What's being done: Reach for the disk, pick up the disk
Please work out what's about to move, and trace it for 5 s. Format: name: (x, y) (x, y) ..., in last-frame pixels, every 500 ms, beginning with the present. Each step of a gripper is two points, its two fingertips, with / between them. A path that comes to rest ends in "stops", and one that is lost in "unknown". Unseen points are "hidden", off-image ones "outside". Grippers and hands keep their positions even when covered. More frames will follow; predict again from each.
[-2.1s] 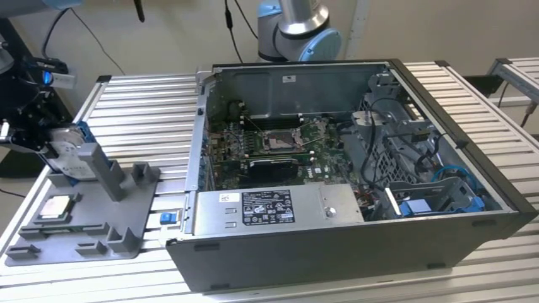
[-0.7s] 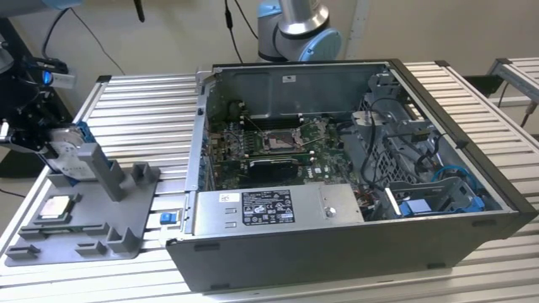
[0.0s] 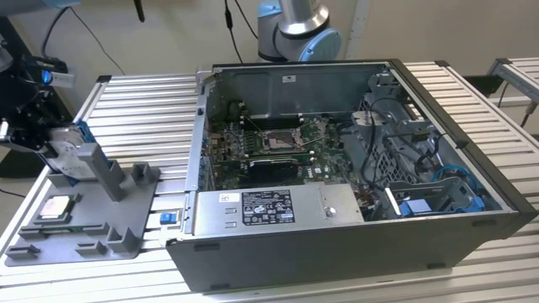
hard disk in blue caddy: (76, 154) (74, 152) (72, 150) (70, 147) (68, 145) (66, 142) (64, 140) (62, 138) (61, 136) (59, 133) (57, 131)
gripper: (55, 156)/(55, 156) (54, 154)/(54, 154) (52, 152)/(52, 152) (50, 150)/(50, 150) (48, 148)/(48, 148) (47, 145)/(47, 145) (45, 143)/(45, 143) (43, 141)/(43, 141) (42, 139)/(42, 139) (40, 137)/(40, 137) (38, 135)/(38, 135)

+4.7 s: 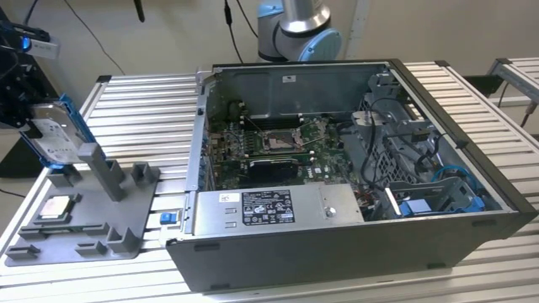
hard disk in blue caddy: (58, 132) (56, 130) (54, 128) (52, 125) (50, 122) (48, 119) (46, 117) (44, 114) (43, 112) (41, 110) (39, 107)
gripper: (39, 136)/(39, 136) (37, 134)/(37, 134) (35, 131)/(35, 131) (33, 128)/(33, 128) (31, 125)/(31, 125) (28, 123)/(28, 123) (26, 120)/(26, 120) (24, 117)/(24, 117) (22, 115)/(22, 115) (20, 113)/(20, 113) (19, 111)/(19, 111)

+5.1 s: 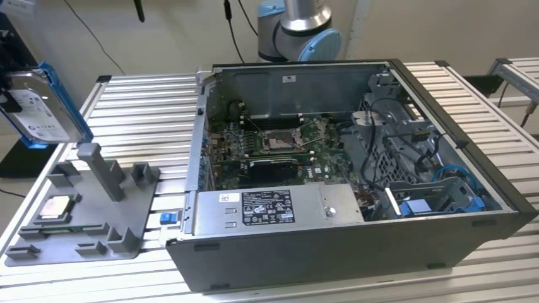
hard disk in blue caddy: (39, 107) (37, 104) (35, 102) (33, 99) (30, 96) (26, 90) (23, 85) (20, 81) (17, 76) (13, 71) (10, 66)
gripper: (18, 111)/(18, 111) (17, 109)/(17, 109) (16, 107)/(16, 107) (12, 103)/(12, 103) (9, 99)/(9, 99) (5, 93)/(5, 93) (1, 88)/(1, 88) outside outside outside outside

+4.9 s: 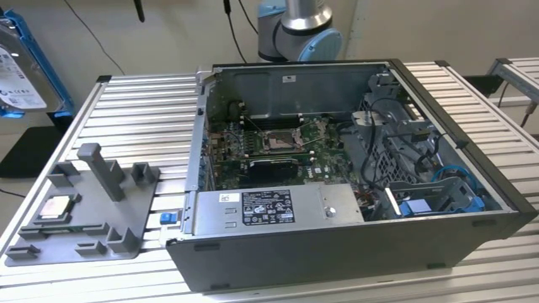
hard disk in blue caddy: (11, 67) (8, 63) (5, 58) (2, 52) (0, 45) (0, 36) (0, 28) (0, 21) (0, 16) stops

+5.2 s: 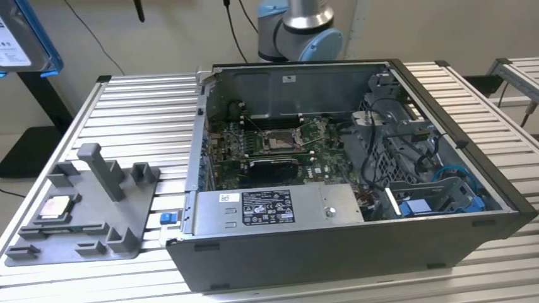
hard disk in blue caddy: (0, 14) (6, 14) (14, 13) (24, 13) (33, 13) (42, 12) (54, 12) (63, 12) (73, 12) (82, 11) (92, 11)
gripper: outside outside outside outside (4, 17)/(4, 17) (14, 16)/(14, 16) (25, 16)/(25, 16) (35, 16)/(35, 16) (45, 15)/(45, 15) (54, 15)/(54, 15) (64, 15)/(64, 15)

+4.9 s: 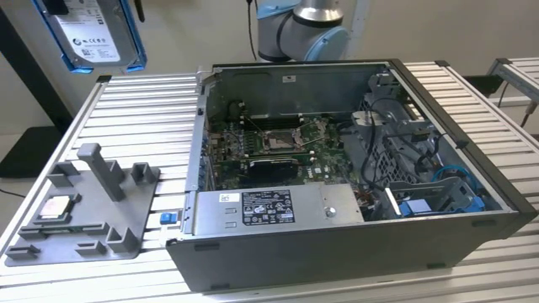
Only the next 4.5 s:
hard disk in blue caddy: (90, 11) (100, 11) (110, 11) (122, 11) (133, 10) (145, 10) (157, 10) (168, 9) (179, 9) (189, 8)
gripper: (62, 15)/(62, 15) (72, 14)/(72, 14) (83, 14)/(83, 14) (95, 14)/(95, 14) (109, 13)/(109, 13) (121, 13)/(121, 13) (134, 12)/(134, 12) (146, 12)/(146, 12) (158, 11)/(158, 11) (170, 11)/(170, 11)

